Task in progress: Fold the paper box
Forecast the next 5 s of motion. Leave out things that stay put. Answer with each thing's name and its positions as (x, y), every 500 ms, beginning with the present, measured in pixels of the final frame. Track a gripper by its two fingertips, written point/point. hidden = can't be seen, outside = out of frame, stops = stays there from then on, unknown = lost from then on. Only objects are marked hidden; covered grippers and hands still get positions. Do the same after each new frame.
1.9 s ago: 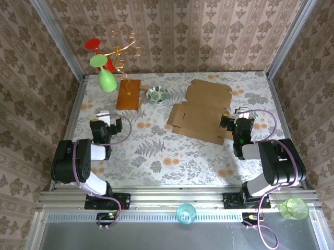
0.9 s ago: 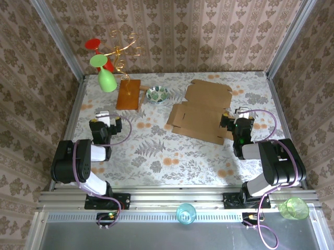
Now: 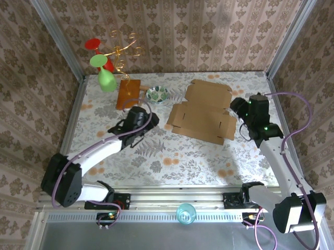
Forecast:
brown cardboard box: (203, 113) (203, 113) (203, 112) (205, 110) (209, 108) (211, 103) (213, 95) (215, 88) (208, 104) (204, 117) (202, 119)
robot's left gripper: (146, 123)/(154, 118) (168, 128)/(173, 121) (172, 125)/(175, 119) (173, 120)/(173, 120) (179, 113)/(179, 113) (179, 114)/(179, 114) (179, 113)/(180, 111) (151, 100)/(152, 95) (137, 104)/(140, 100) (148, 102)/(151, 99) (171, 94)/(174, 90)
robot's right gripper: (237, 101)/(246, 110) (224, 116)/(231, 125) (222, 119)/(228, 129) (219, 130)/(224, 140) (211, 132)/(213, 144) (208, 125)/(209, 132) (209, 120)/(209, 120) (223, 78)/(223, 78) (225, 68)/(225, 68) (206, 92)/(206, 92) (209, 93)/(209, 93)

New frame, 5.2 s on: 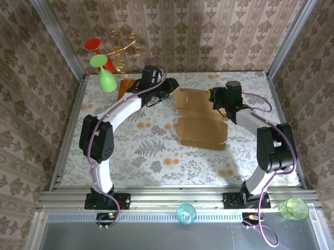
robot's left gripper: (175, 89)/(178, 85) (182, 87)/(185, 84) (184, 94)/(188, 90) (185, 93)/(189, 90) (159, 109)/(160, 108) (175, 112)/(176, 110) (182, 109)/(184, 105) (184, 107)/(186, 105) (174, 121)/(176, 117) (164, 105)/(168, 103) (168, 107)/(172, 107)
robot's right gripper: (209, 92)/(209, 92) (207, 91)/(207, 91) (207, 91)/(207, 91) (207, 91)/(207, 91) (213, 89)/(213, 89) (216, 91)/(216, 91) (216, 92)/(216, 92) (218, 90)/(218, 90) (217, 93)/(217, 93) (210, 98)/(210, 99) (207, 98)/(207, 98)

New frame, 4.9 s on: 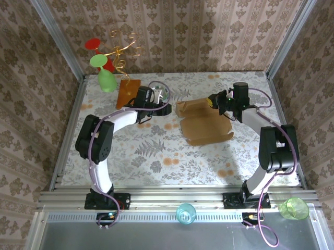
brown cardboard box: (205, 121) (204, 118) (204, 117) (205, 117) (207, 119) (208, 121) (209, 123) (210, 125) stops
robot's left gripper: (167, 108)/(172, 109) (170, 103)/(175, 104) (166, 98)/(171, 100) (171, 101)/(175, 103) (180, 106)/(184, 108) (182, 109)/(185, 111) (184, 112)/(189, 114) (184, 114)/(189, 117) (185, 118)/(190, 121) stops
robot's right gripper: (207, 99)/(207, 99) (205, 93)/(205, 93) (204, 90)/(204, 90) (204, 90)/(204, 90) (204, 91)/(204, 91) (204, 93)/(204, 93) (204, 94)/(204, 94) (206, 97)/(206, 98) (206, 100)/(206, 100) stops

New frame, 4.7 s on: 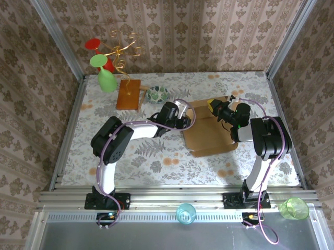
brown cardboard box: (210, 127) (210, 126) (210, 126) (208, 126) (202, 126) (196, 126) (192, 127) (190, 127) stops
robot's left gripper: (185, 118)/(190, 121) (184, 116)/(189, 118) (185, 114)/(190, 116) (187, 113)/(187, 113) (184, 112)/(184, 112) (171, 112)/(171, 112) (170, 113)/(171, 113) (166, 114)/(166, 114) stops
robot's right gripper: (207, 101)/(207, 102) (207, 101)/(207, 102) (208, 101)/(208, 101) (208, 100)/(208, 101) (211, 97)/(211, 105) (223, 93)/(224, 101) (211, 100)/(214, 107) (216, 103)/(218, 111) (210, 119)/(213, 127) (205, 115)/(209, 121) (198, 114)/(201, 118)

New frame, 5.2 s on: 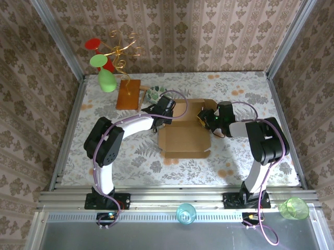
brown cardboard box: (187, 128) (183, 121) (187, 115) (186, 120) (185, 120) (186, 121) (186, 122) (187, 121) stops
robot's left gripper: (164, 114)/(165, 114) (161, 109)/(162, 109) (167, 100)/(167, 100) (167, 104)/(168, 105) (168, 105)/(168, 105) (168, 106)/(169, 106) (169, 107)/(169, 107) (168, 106)/(168, 106) (169, 107)/(169, 107) stops
robot's right gripper: (198, 115)/(200, 119) (214, 95)/(217, 98) (222, 96)/(224, 98) (213, 95)/(215, 96) (207, 101)/(210, 102) (202, 101)/(208, 101) (201, 101)/(208, 100) (207, 101)/(208, 101) (206, 104)/(210, 103) (210, 101)/(210, 101) (210, 102)/(210, 102)

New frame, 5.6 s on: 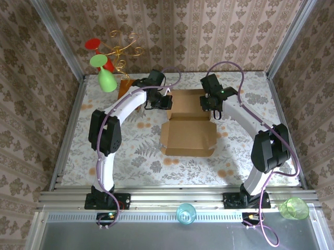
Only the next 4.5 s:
brown cardboard box: (189, 122) (188, 124) (188, 125) (187, 126) (186, 128) (185, 129) (186, 130) stops
robot's left gripper: (170, 108)/(171, 108) (171, 108)/(171, 108) (171, 109)/(173, 109) (170, 111)/(172, 111) (169, 112)/(170, 112) (168, 108)/(174, 109) (167, 109)/(172, 109) (167, 111)/(168, 111) (164, 112)/(171, 113) (163, 115)/(171, 115)
robot's right gripper: (207, 104)/(211, 104) (211, 104)/(212, 103) (211, 105)/(211, 105) (208, 108)/(209, 108) (207, 110)/(207, 110) (206, 112)/(206, 112) stops

